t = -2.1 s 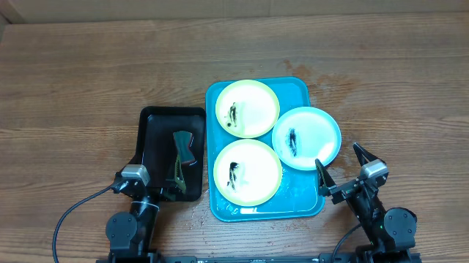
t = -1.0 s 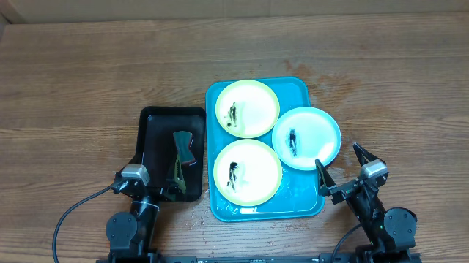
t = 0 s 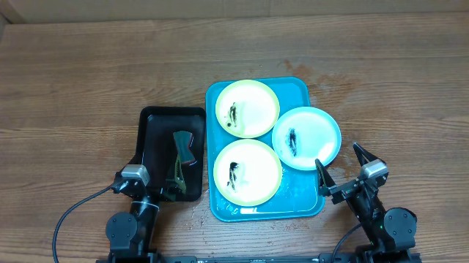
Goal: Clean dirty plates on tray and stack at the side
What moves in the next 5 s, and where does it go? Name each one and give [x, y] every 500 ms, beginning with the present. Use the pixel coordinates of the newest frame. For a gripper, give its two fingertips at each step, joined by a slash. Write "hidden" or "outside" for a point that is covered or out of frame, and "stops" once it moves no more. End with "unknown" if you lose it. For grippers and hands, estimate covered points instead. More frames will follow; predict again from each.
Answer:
green and red sponge: [185, 148] [185, 148] [185, 148] [185, 148] [185, 148] [185, 148] [185, 149] [185, 151] [186, 154] [184, 158] [181, 163]
robot's left gripper: [141, 154]/[176, 155] [141, 154]/[176, 155] [142, 154]/[177, 155] [132, 151]/[170, 151] [123, 147]/[164, 136] [136, 145]/[175, 135] [139, 143]/[177, 135] [145, 142]/[176, 135] [173, 151]/[189, 146] [181, 157]/[181, 157] [175, 159]/[176, 159]
robot's right gripper: [316, 163]/[352, 147] [316, 163]/[352, 147] [316, 163]/[351, 147] [320, 163]/[355, 147] [320, 136]/[354, 128] [285, 171]/[300, 169] [279, 175]/[283, 174] [282, 169]/[283, 169] stops

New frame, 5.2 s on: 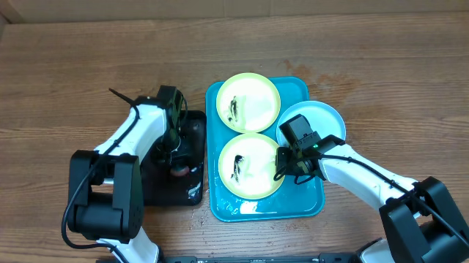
green and red sponge: [180, 165] [245, 147] [242, 159] [252, 162] [252, 176] [240, 165] [219, 150] [192, 155] [182, 167] [206, 160] [252, 155]
robot's left gripper: [178, 164]/[178, 164] [246, 143]/[247, 143] [245, 159]/[245, 159] [242, 161]/[242, 161] [258, 180]/[258, 180] [231, 162]/[231, 162] [237, 152]/[237, 152] [174, 140]/[175, 140] [179, 168]/[179, 168] [188, 141]/[188, 141] [254, 156]/[254, 156]

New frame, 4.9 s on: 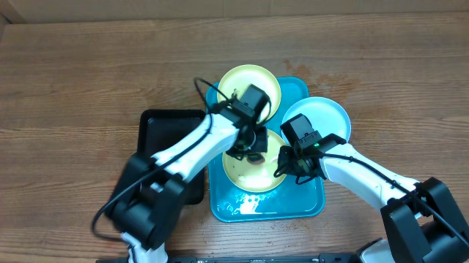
green and red sponge: [256, 154] [235, 156] [252, 159] [266, 161] [245, 170] [236, 152] [256, 137] [272, 159] [248, 150] [245, 144] [256, 142]
robot's left gripper: [254, 150]/[255, 150] [230, 154]/[230, 154] [252, 147]/[252, 147] [275, 170]/[276, 170] [235, 170]/[236, 170] [228, 148]/[228, 148] [254, 134]/[254, 134] [275, 160]/[275, 160] [246, 135]/[246, 135] [224, 156]/[224, 156] [248, 143]/[248, 143]

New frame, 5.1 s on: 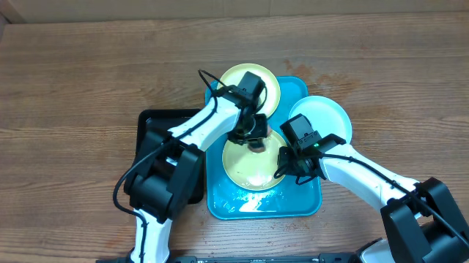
yellow plate: [255, 158] [256, 159] [255, 162] [254, 163] [254, 163] [257, 160] [216, 143] [183, 131] [183, 128] [190, 126] [192, 126]
green and red sponge: [258, 141] [276, 158] [251, 168] [216, 162] [181, 155] [168, 164] [168, 171] stops
robot's left gripper: [256, 140]/[256, 140] [283, 162]/[283, 162] [250, 168]/[251, 168] [220, 161]/[220, 161] [172, 137]/[173, 137] [160, 168]/[175, 162] [127, 141]/[156, 126] [98, 151]/[141, 131] stops
robot's right gripper: [288, 170]/[289, 170] [289, 170]/[289, 170] [289, 170]/[289, 170] [286, 170]/[286, 170] [288, 172]/[288, 172] [295, 176]/[295, 176] [253, 130]/[253, 130] [222, 124]/[223, 124] [218, 132]/[218, 132] [224, 131]/[224, 131] [225, 130]/[225, 130]

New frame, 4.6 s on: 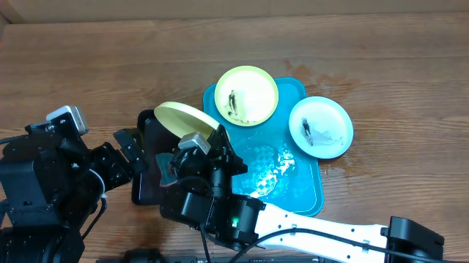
yellow plate: [191, 126] [193, 126] [196, 115] [279, 84] [354, 118] [393, 142] stops
light blue plate: [321, 127] [321, 127] [321, 127] [321, 127] [321, 127] [321, 127] [321, 127] [319, 120] [310, 130] [280, 151] [265, 163]
robot's left gripper: [96, 153]/[139, 132] [96, 153]/[139, 132] [96, 153]/[139, 132] [96, 153]/[139, 132] [96, 153]/[139, 132] [96, 153]/[139, 132] [96, 153]/[139, 132] [96, 153]/[139, 132] [96, 153]/[139, 132] [96, 153]/[139, 132] [114, 160]/[152, 144]
robot's right gripper: [224, 131]/[224, 131] [225, 130]/[225, 130] [235, 120]/[235, 120] [310, 100]/[310, 100] [427, 154]/[427, 155] [393, 153]/[402, 167] [346, 114]/[363, 120] [341, 126]/[351, 129] [349, 135]/[349, 135] [309, 159]/[310, 159] [297, 160]/[310, 160]

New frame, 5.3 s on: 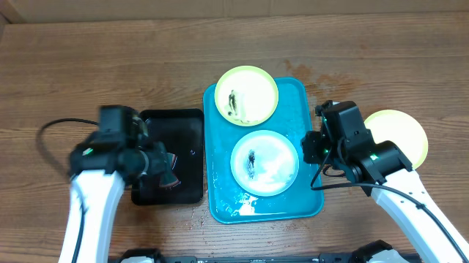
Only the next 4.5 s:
green and red sponge: [167, 171] [173, 175] [172, 169] [178, 164] [183, 164] [187, 166] [188, 150] [205, 125] [253, 138] [255, 151]
robot's left gripper: [144, 172]/[168, 163] [171, 182]/[171, 182] [164, 163]/[179, 158] [170, 163]/[170, 163] [178, 154]/[190, 152] [187, 158]/[192, 157] [182, 160]/[182, 160] [204, 110]/[204, 110] [261, 130]/[261, 130] [249, 147]/[249, 147]
robot's right gripper: [303, 148]/[312, 147] [306, 154]/[313, 153] [306, 154]/[312, 154] [307, 154]/[312, 154] [308, 155]/[311, 155] [308, 155]/[312, 155] [306, 152]/[322, 153] [296, 161]/[300, 161] [297, 164]/[297, 164] [298, 164]/[298, 164]

